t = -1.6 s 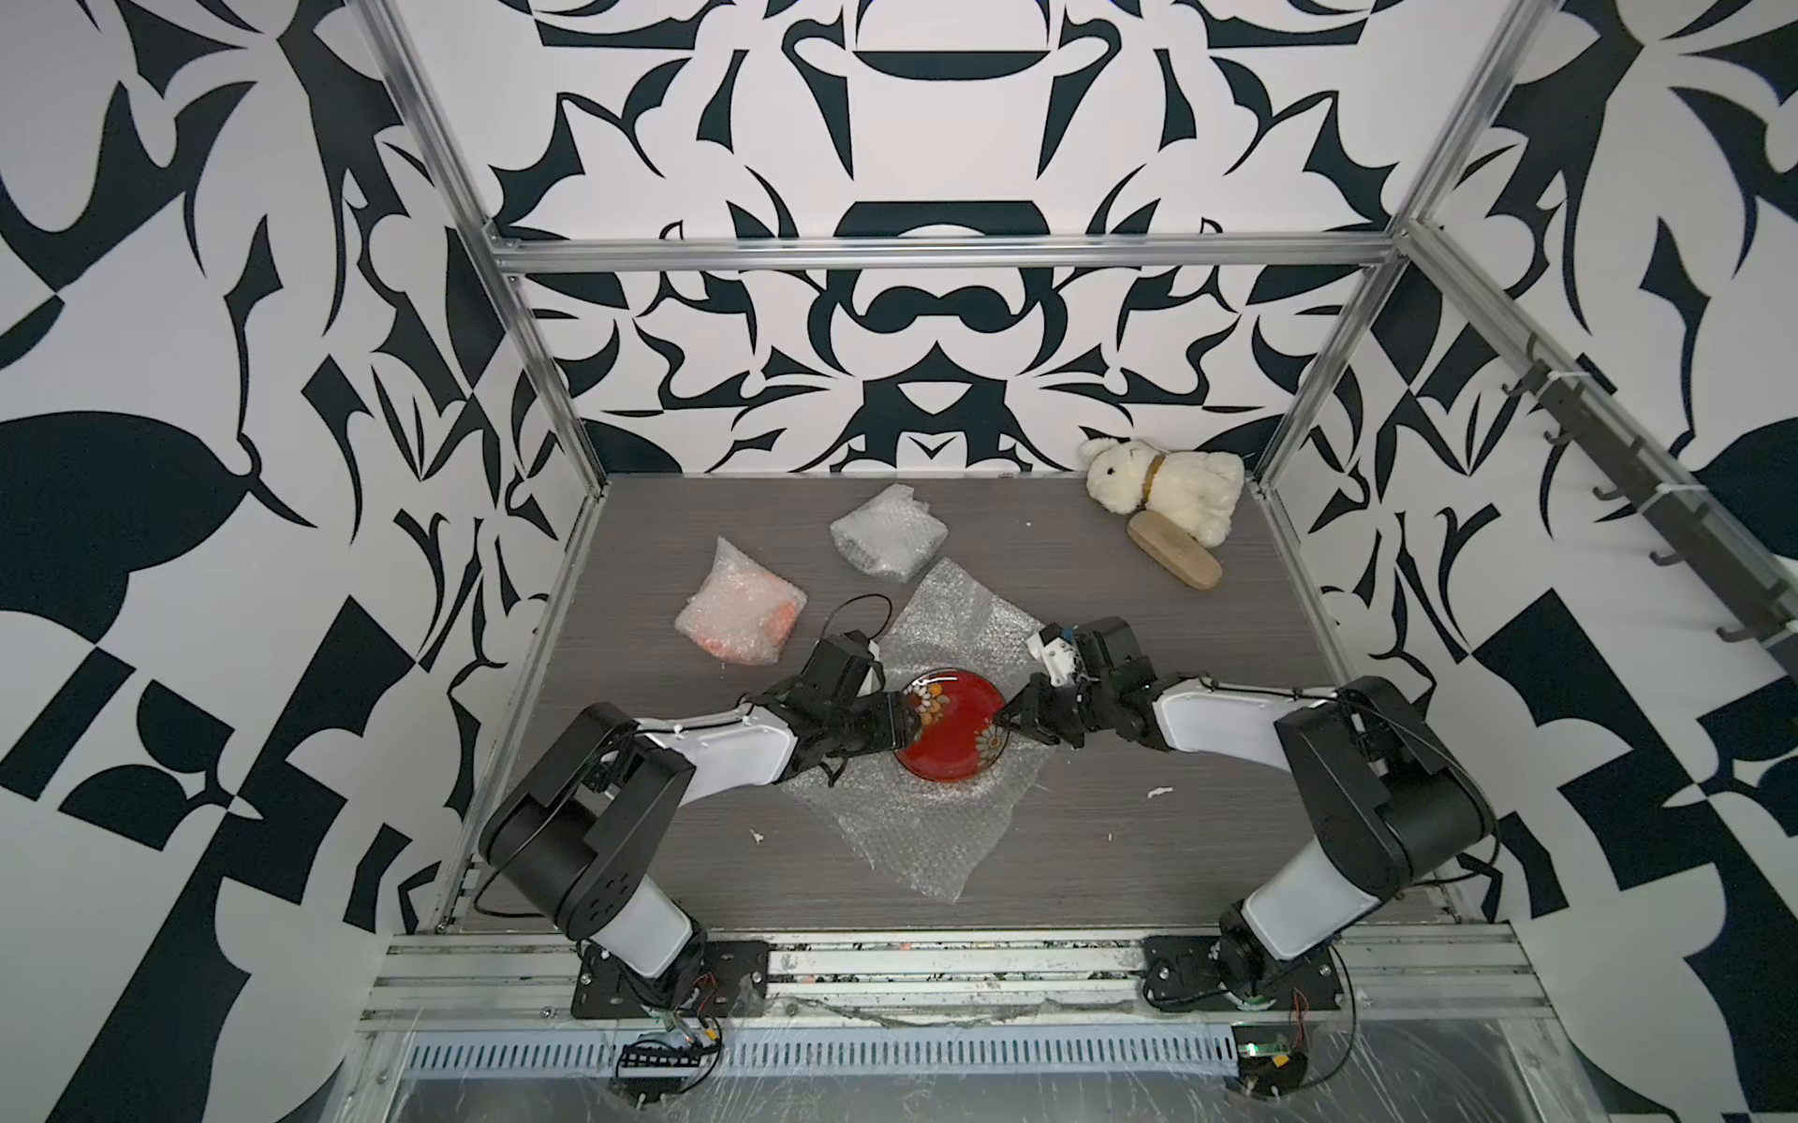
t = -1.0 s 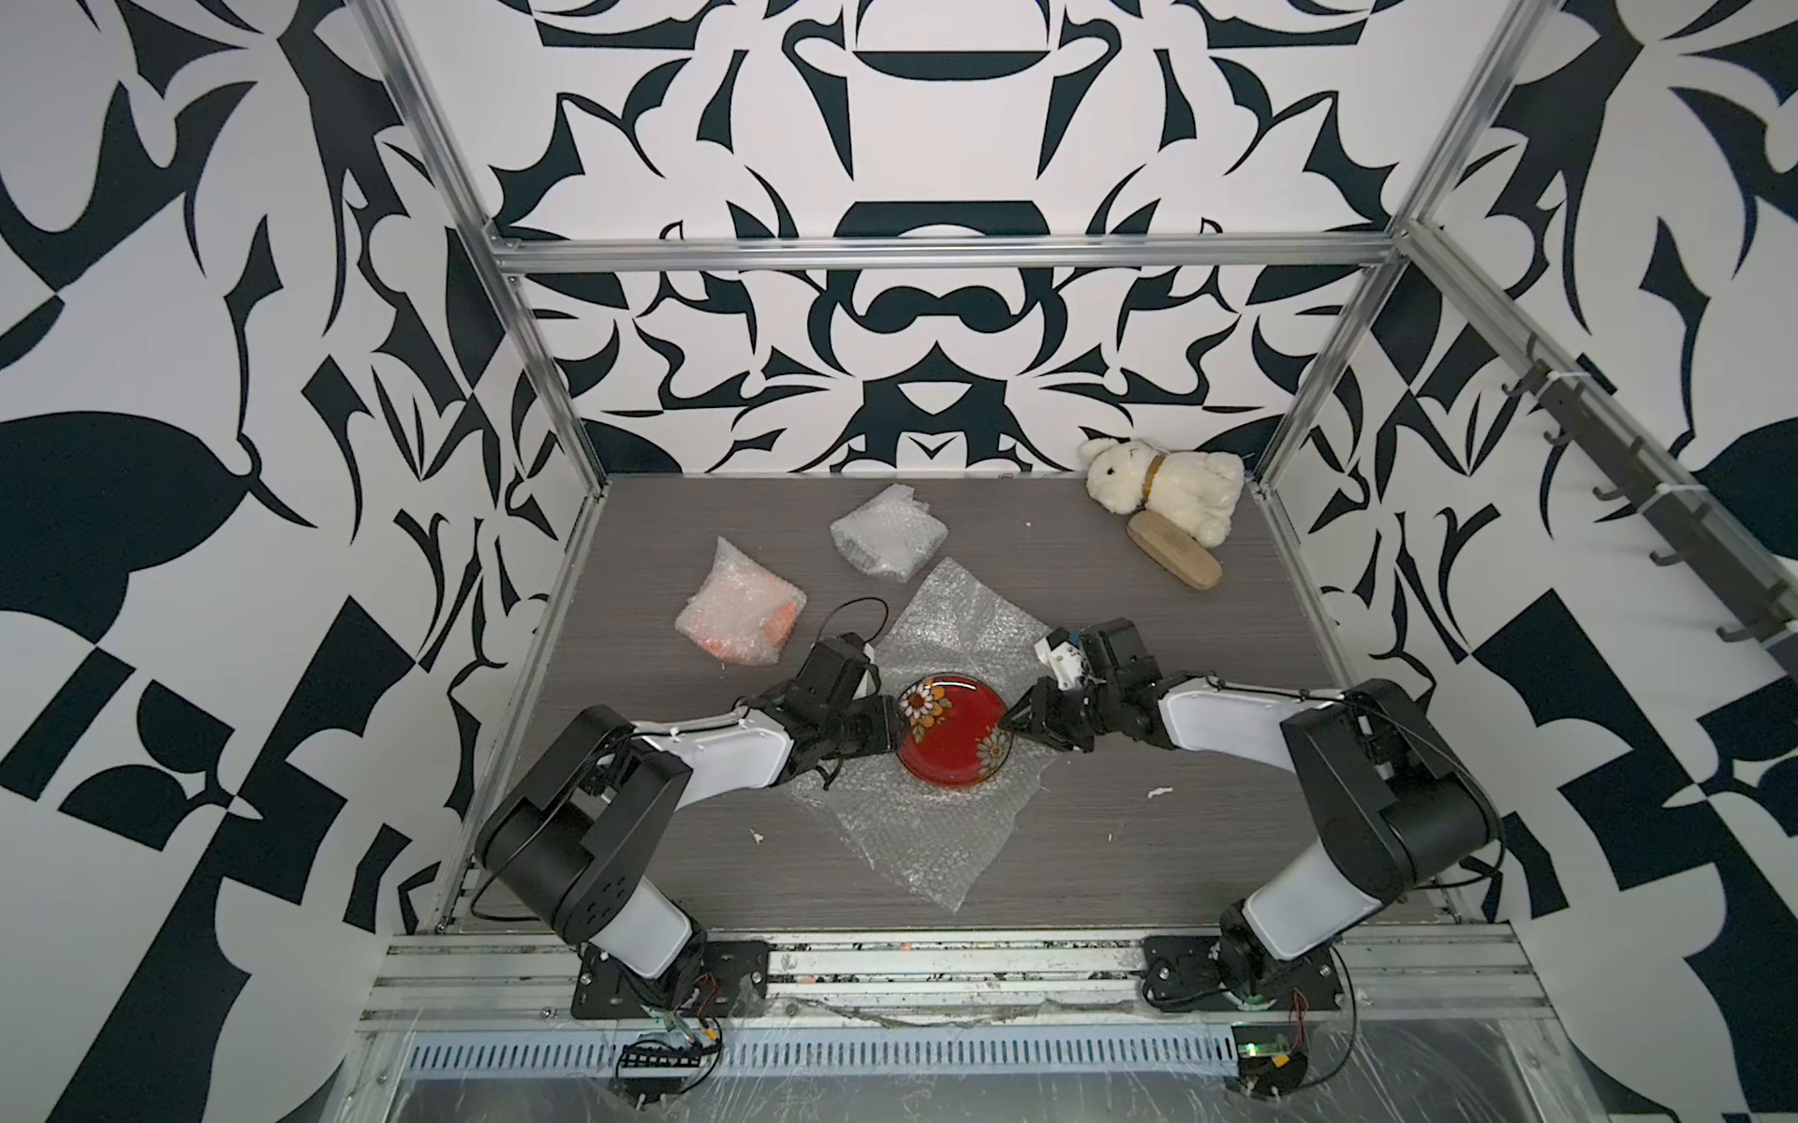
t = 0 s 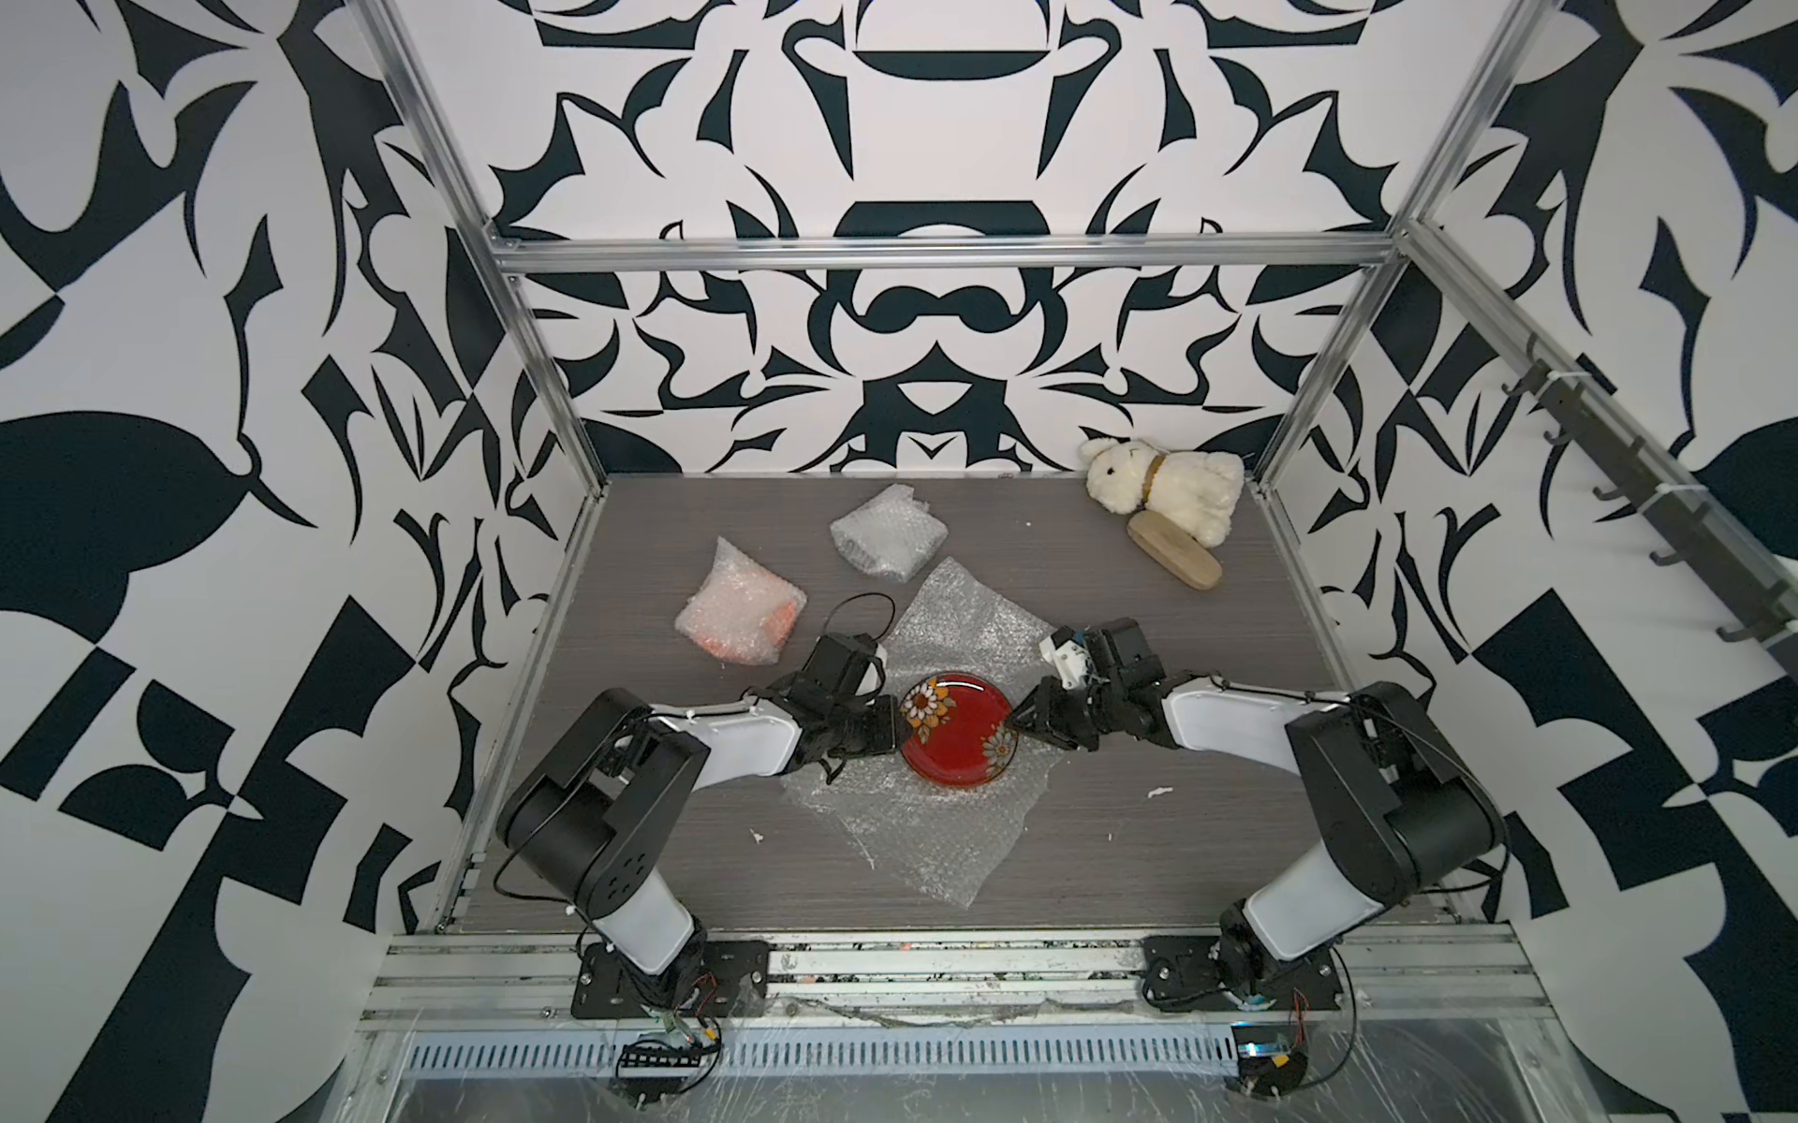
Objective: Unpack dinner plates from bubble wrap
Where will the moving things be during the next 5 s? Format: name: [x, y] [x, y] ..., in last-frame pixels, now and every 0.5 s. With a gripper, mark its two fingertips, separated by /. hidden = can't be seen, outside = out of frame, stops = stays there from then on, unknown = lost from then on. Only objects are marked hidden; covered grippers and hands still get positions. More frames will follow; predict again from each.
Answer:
red floral plate: [958, 730] [958, 728] [961, 725] [969, 721] [978, 716] [1032, 669] [1135, 646] [1175, 666] stops
robot's left gripper: [903, 734]/[912, 733] [910, 728]/[918, 727] [910, 731]/[926, 727] [889, 724]/[930, 719] [877, 726]/[920, 721] [862, 727]/[906, 722] [854, 730]/[898, 725] [852, 732]/[897, 726] [852, 732]/[897, 727] [857, 735]/[903, 729] [848, 681]/[898, 678]
robot's right gripper: [1001, 722]/[1011, 727] [1000, 725]/[1009, 730] [997, 722]/[1002, 725] [1005, 714]/[1007, 715] [1026, 713]/[1029, 715] [1077, 679]/[1079, 681] [1173, 670]/[1175, 673] [1217, 702]/[1218, 706] [1215, 693]/[1215, 696] [1218, 685]/[1224, 702] [1237, 681]/[1248, 702]

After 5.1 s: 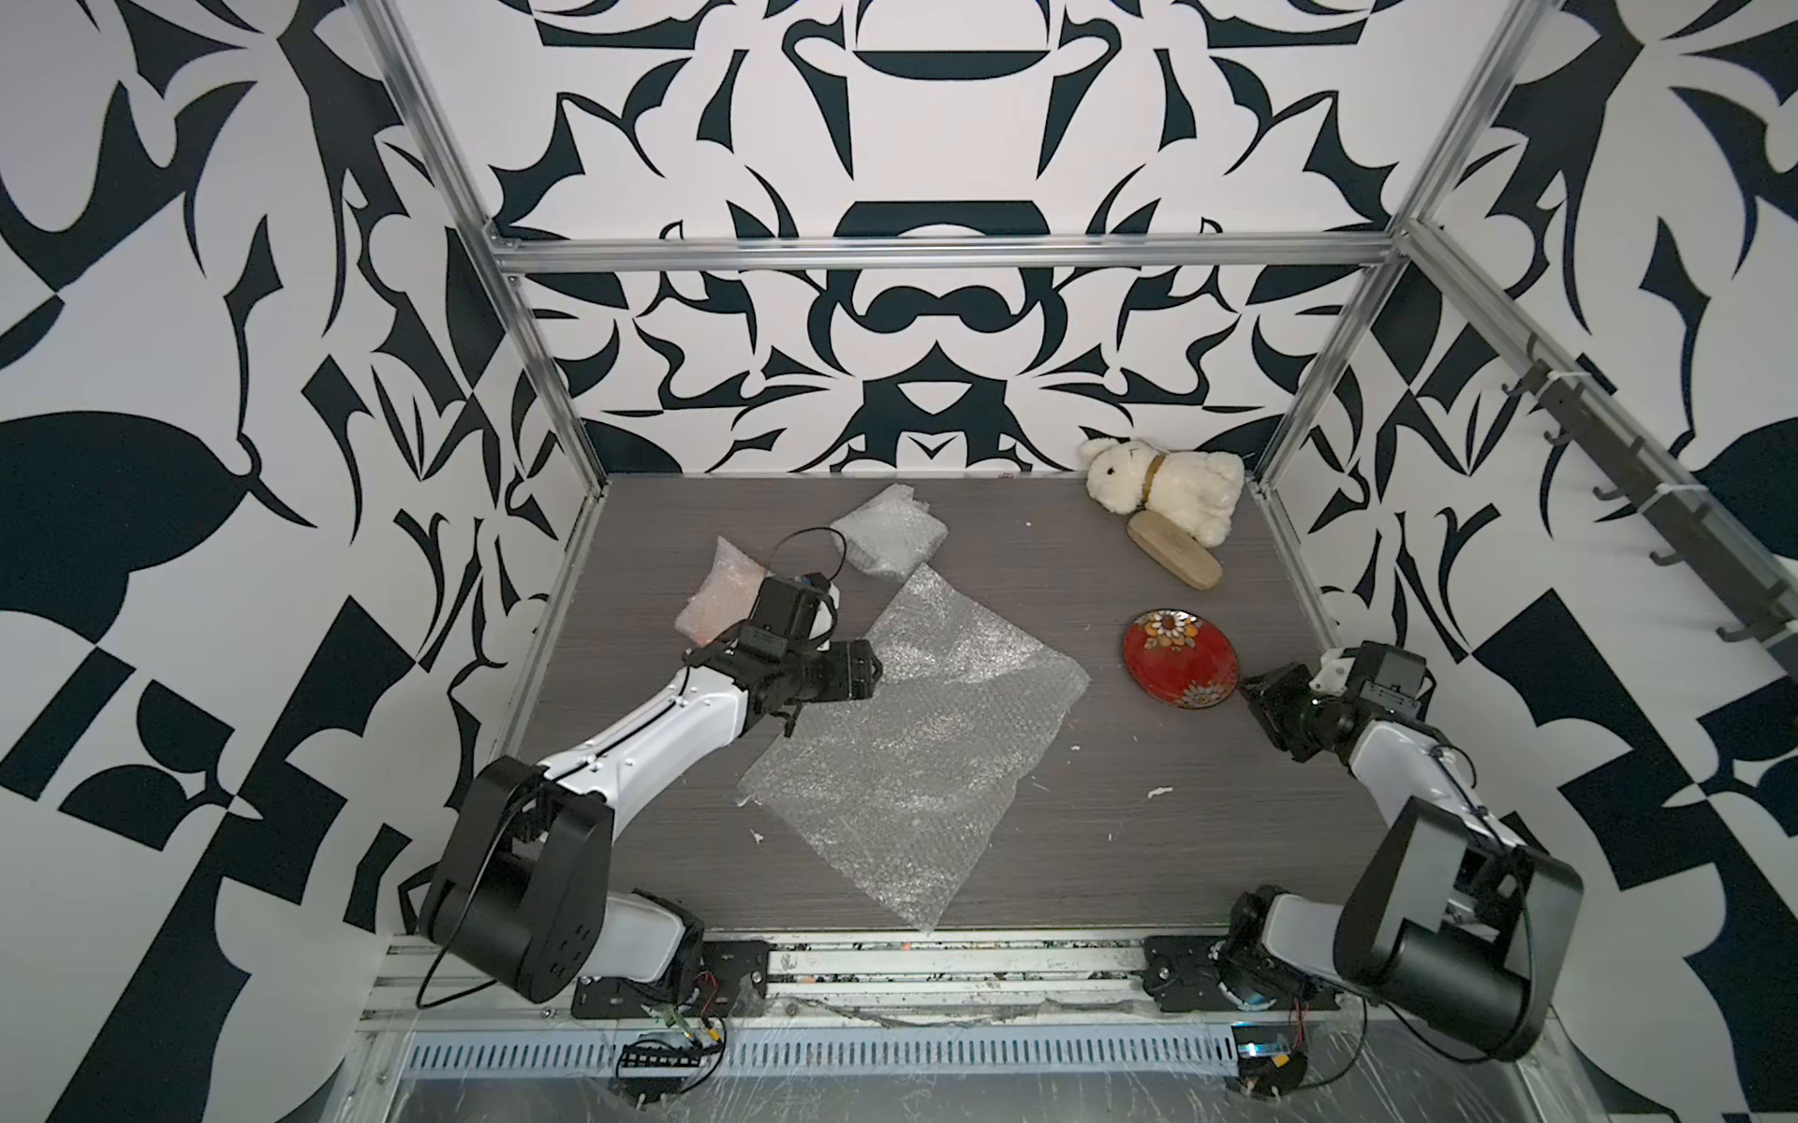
orange plate in bubble wrap: [742, 609] [742, 609] [742, 609] [742, 609] [742, 609] [743, 609] [748, 606] [755, 605] [771, 594] [792, 578] [862, 614]
robot's left gripper: [830, 674]/[880, 670] [776, 657]/[823, 647] [693, 632]/[741, 605] [689, 636]/[743, 611] [646, 612]/[690, 573] [674, 631]/[703, 595] [691, 623]/[704, 602] [701, 625]/[711, 608] [719, 622]/[723, 617] [725, 595]/[728, 591] [810, 587]/[814, 584]
robot's right gripper: [1235, 679]/[1246, 699] [1120, 666]/[1133, 678] [1010, 679]/[1023, 684] [1030, 690]/[1044, 696] stops

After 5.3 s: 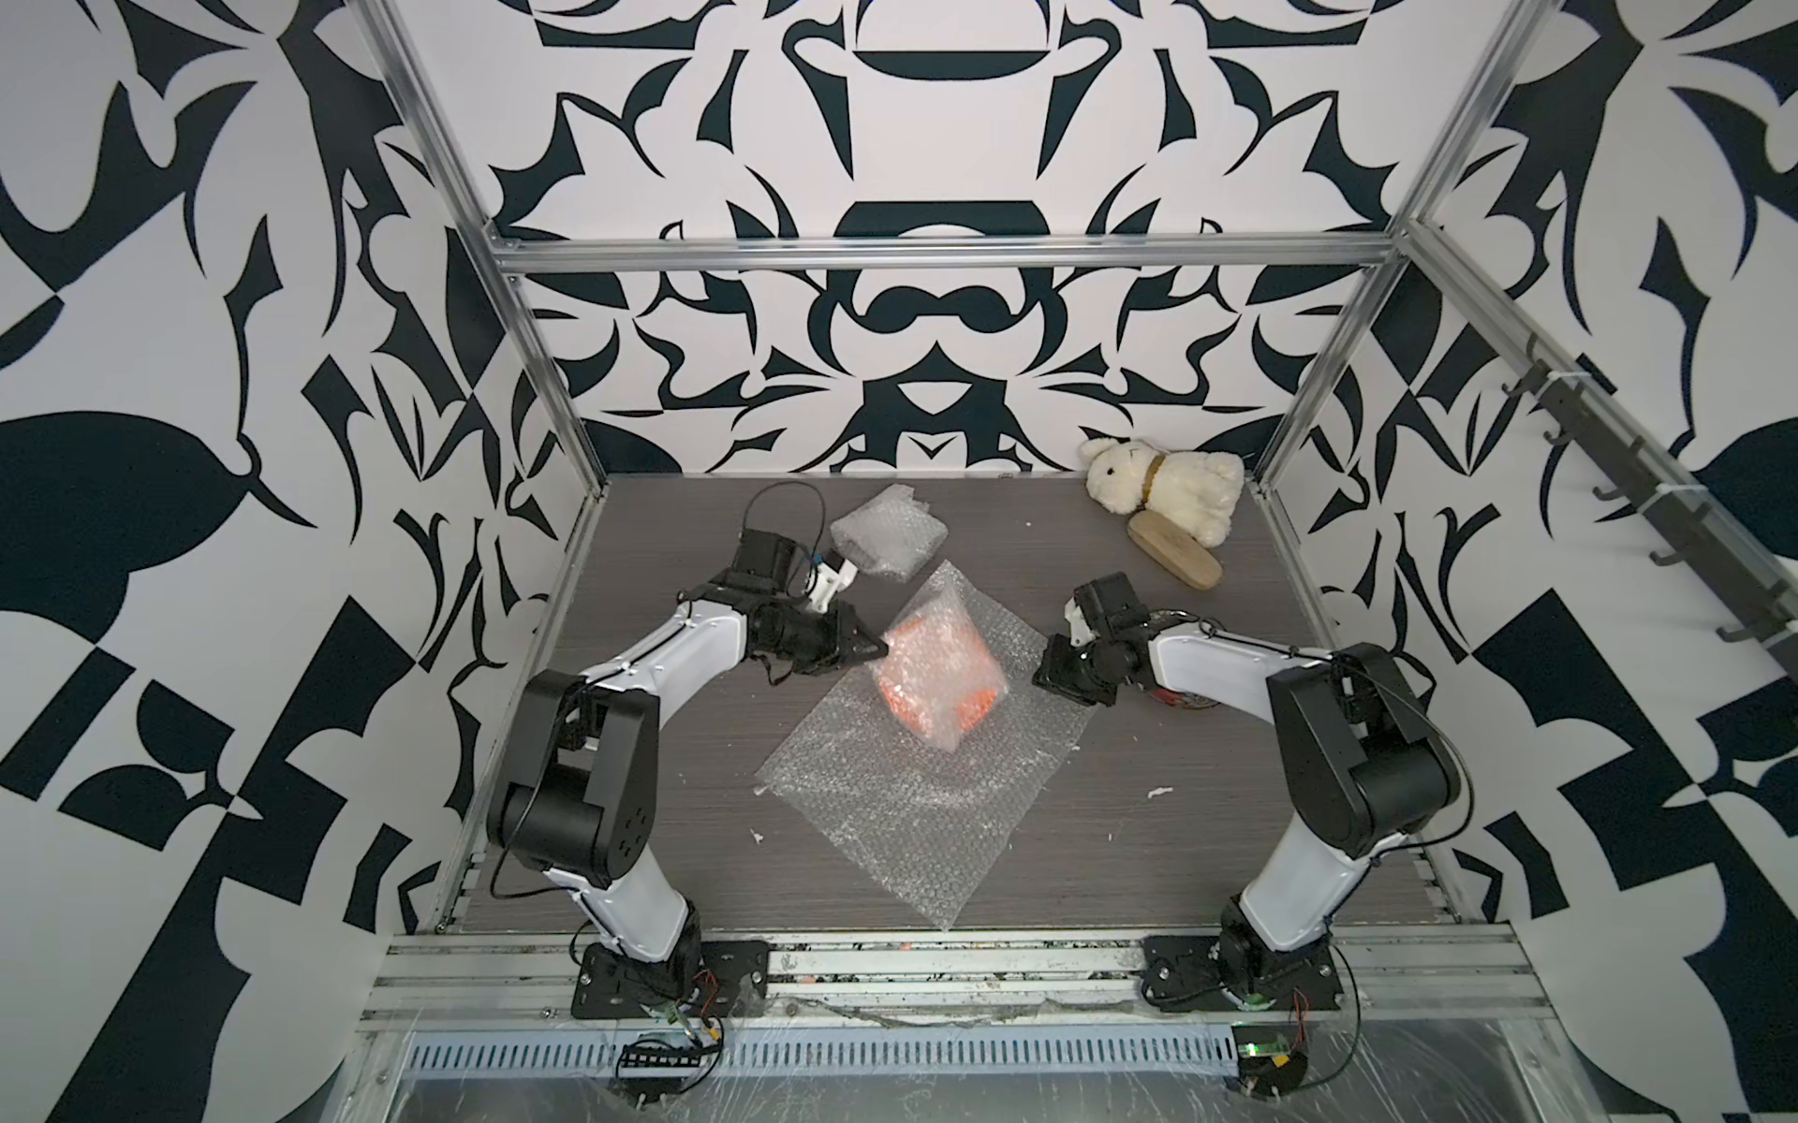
orange plate in bubble wrap: [938, 671] [947, 710] stops
robot's left gripper: [881, 653]/[885, 651] [895, 693]/[900, 690] [875, 704]/[908, 692] [850, 682]/[887, 675] [861, 719]/[885, 708] stops
robot's right gripper: [1029, 677]/[1044, 683] [1036, 668]/[1051, 674] [1019, 666]/[1033, 670] [964, 678]/[978, 675] [931, 703]/[947, 692] [908, 719]/[922, 703] [907, 728]/[921, 711] [911, 741]/[924, 725] [902, 743]/[915, 727] [916, 739]/[922, 732] [916, 733]/[917, 732]

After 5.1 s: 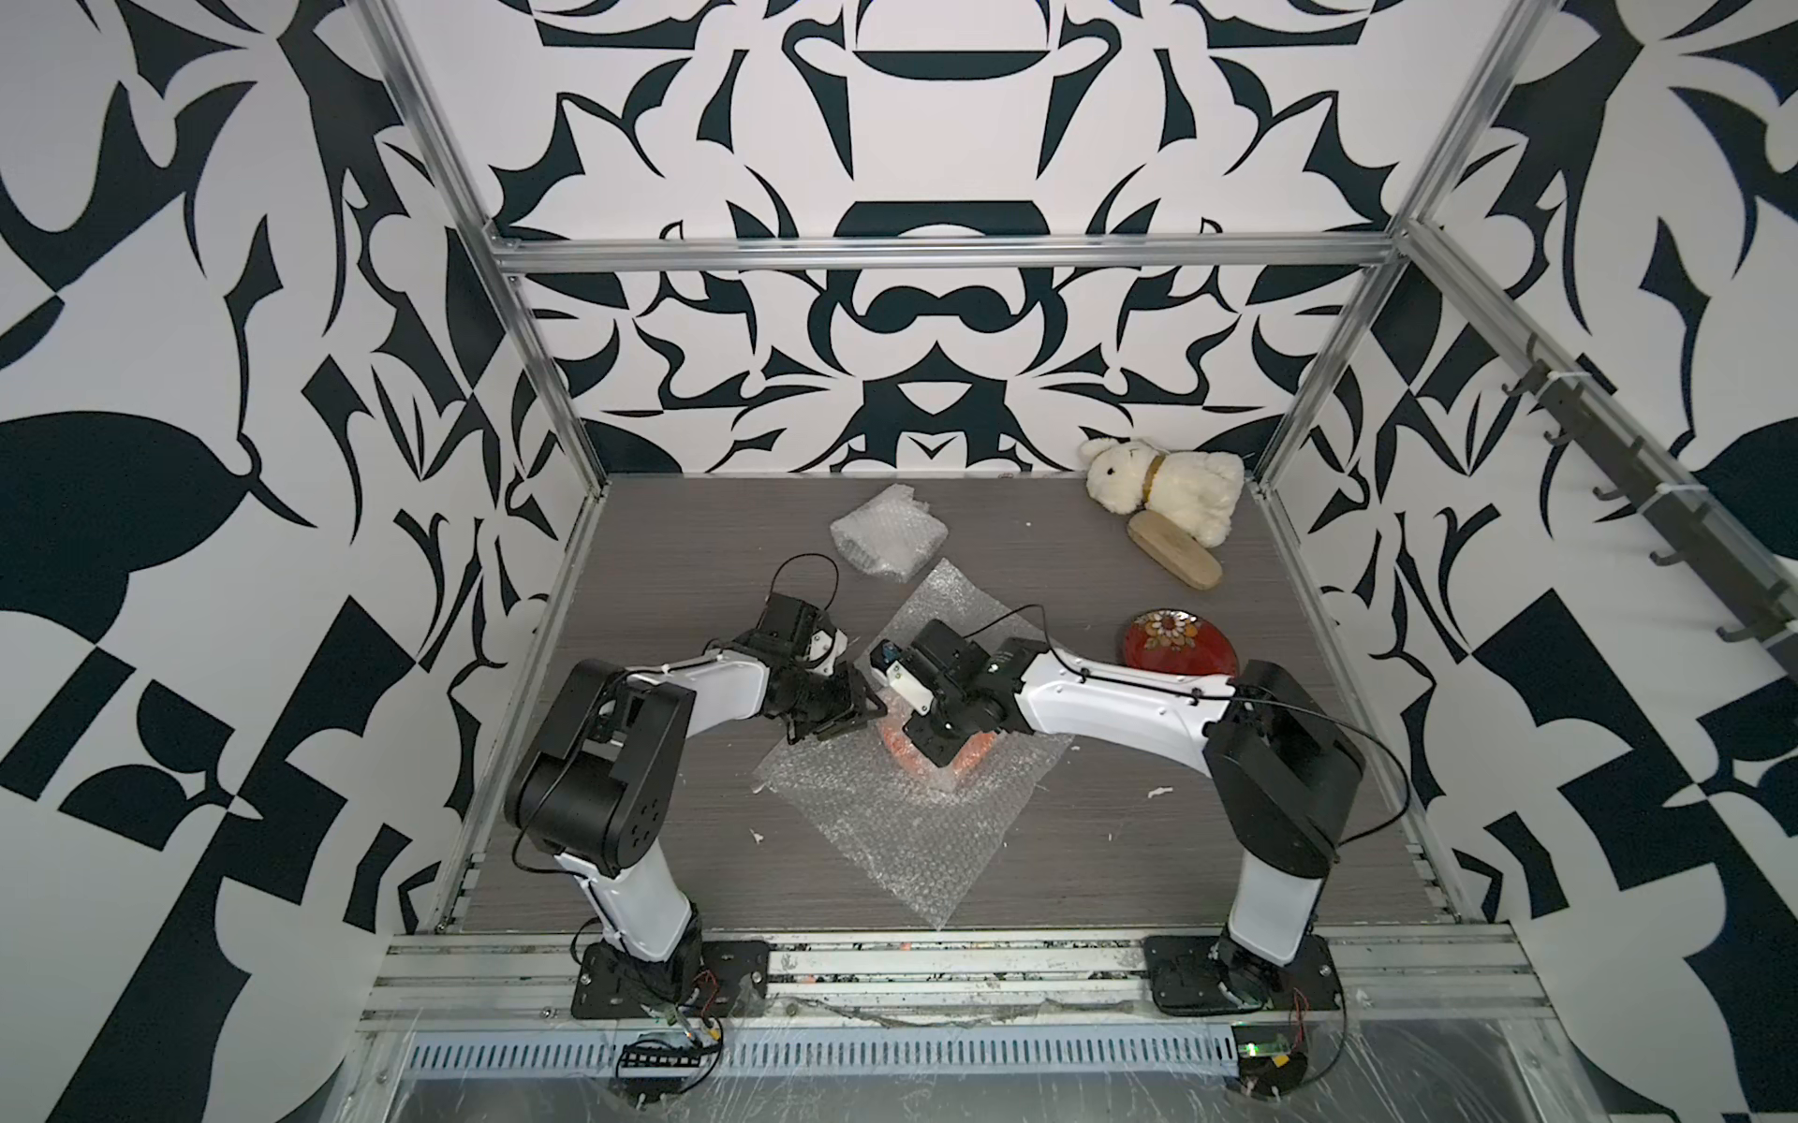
robot's left gripper: [865, 722]/[885, 711] [863, 722]/[883, 711] [863, 721]/[884, 711] [863, 719]/[885, 708] [863, 720]/[886, 709] [870, 688]/[897, 677] [915, 655]/[943, 652] [937, 675]/[962, 673] [951, 680]/[976, 678] [965, 680]/[966, 680] [956, 679]/[957, 679]
robot's right gripper: [917, 731]/[918, 730] [929, 719]/[930, 718] [950, 700]/[952, 699] [987, 688]/[989, 687] [1024, 680]/[1025, 680] [1036, 680]/[1037, 680] stops

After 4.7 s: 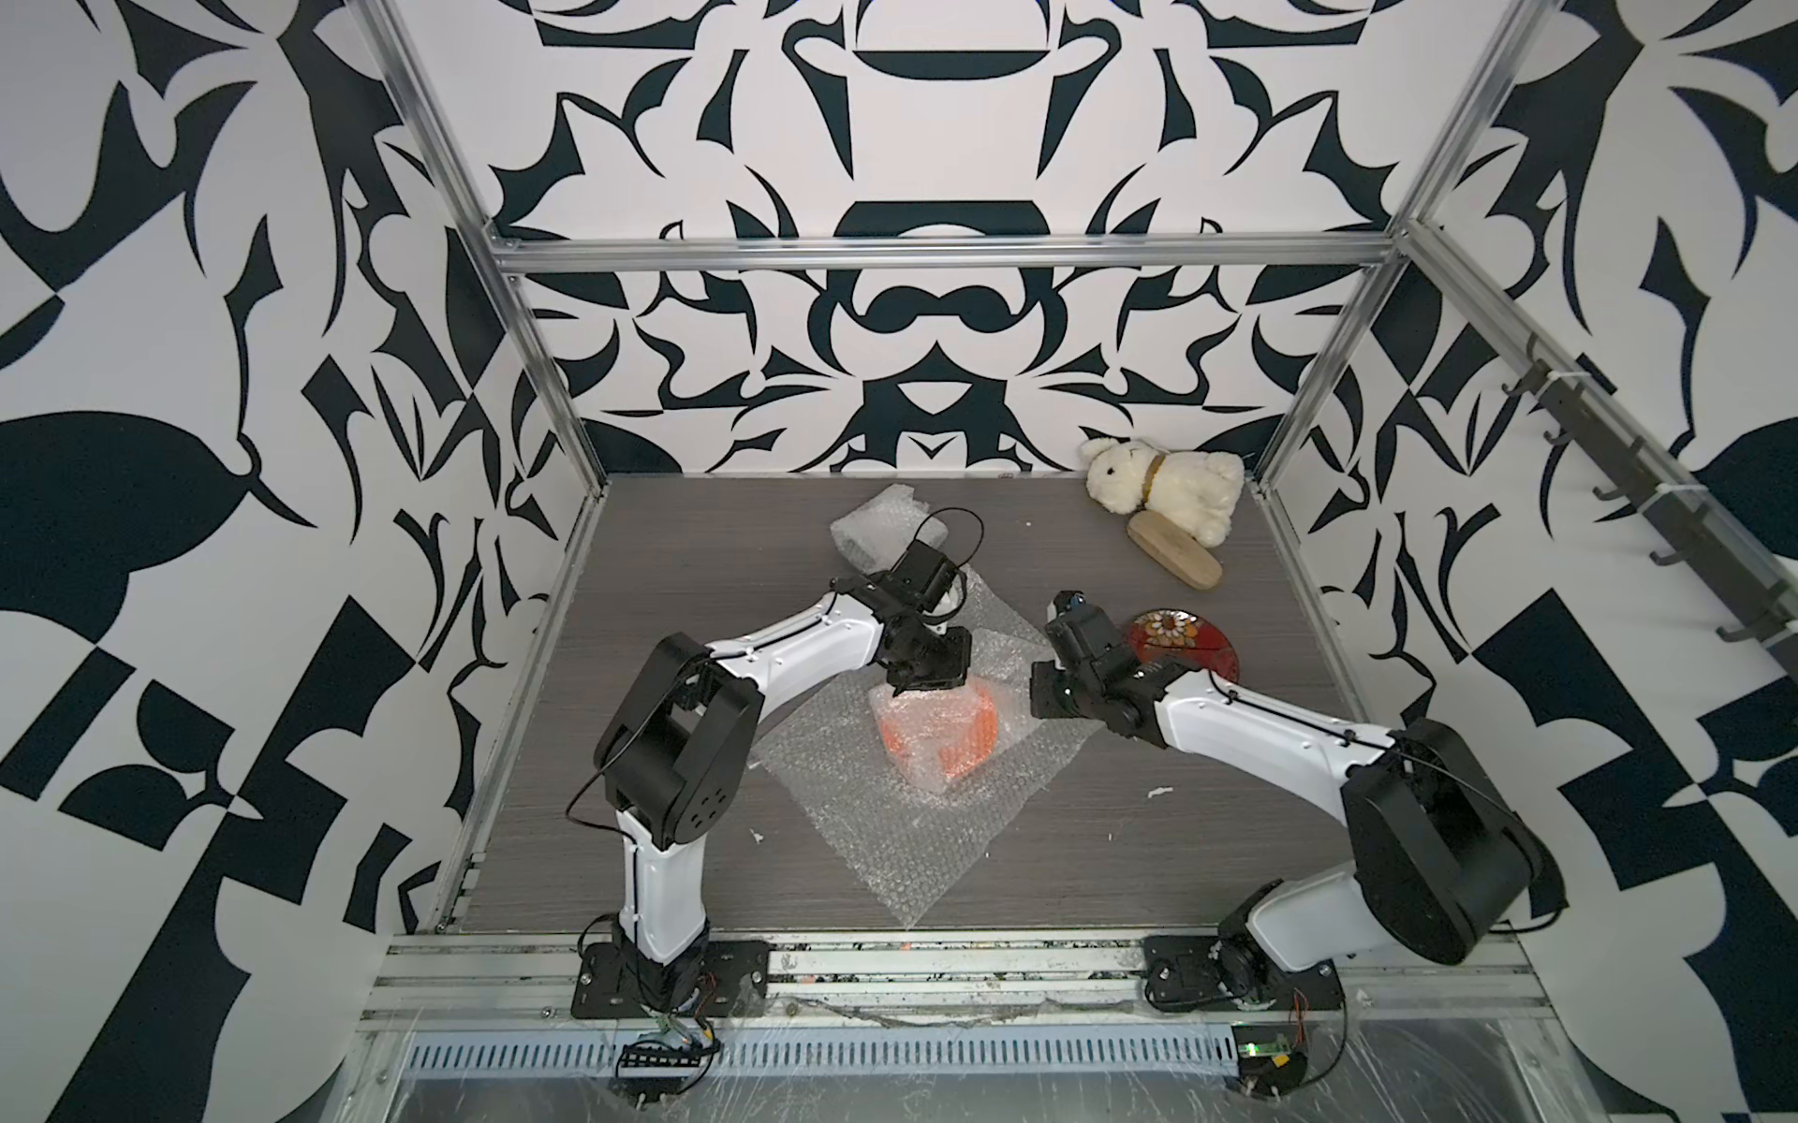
robot's left gripper: [962, 682]/[964, 682] [946, 687]/[948, 687] [914, 709]/[915, 709] [875, 737]/[877, 737] [841, 764]/[842, 764] [815, 784]/[821, 784] [781, 791]/[811, 788] [770, 731]/[822, 726] [888, 686]/[923, 686] [917, 700]/[946, 700] [901, 721]/[929, 721]

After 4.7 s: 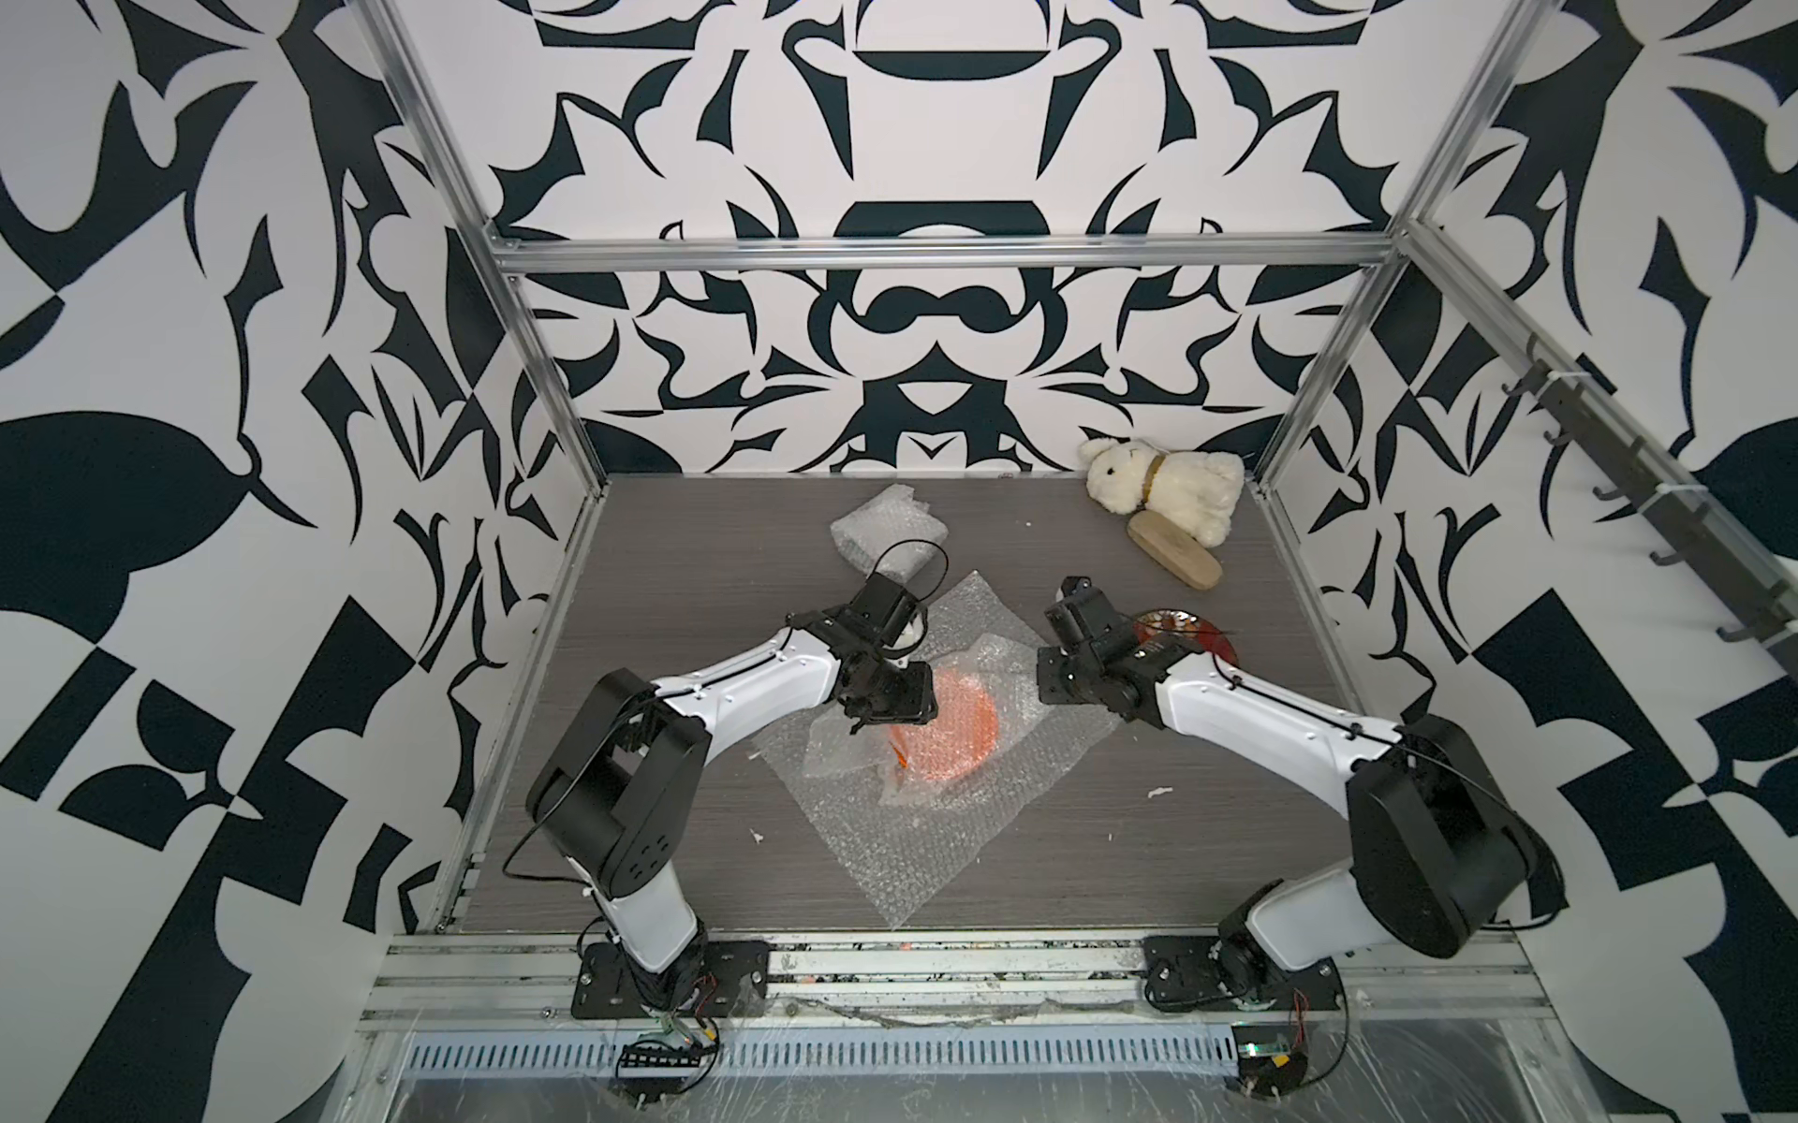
robot's left gripper: [907, 713]/[936, 713] [901, 721]/[929, 721] [901, 721]/[929, 722] [886, 721]/[925, 722] [836, 755]/[870, 750] stops
robot's right gripper: [1051, 670]/[1056, 670] [1038, 646]/[1051, 646] [1011, 648]/[1024, 647] [948, 717]/[957, 715] [954, 709]/[963, 708] [903, 674]/[928, 667] [890, 675]/[921, 663] [883, 676]/[913, 665] [902, 678]/[904, 677] [906, 672]/[908, 671] [930, 679]/[932, 679]

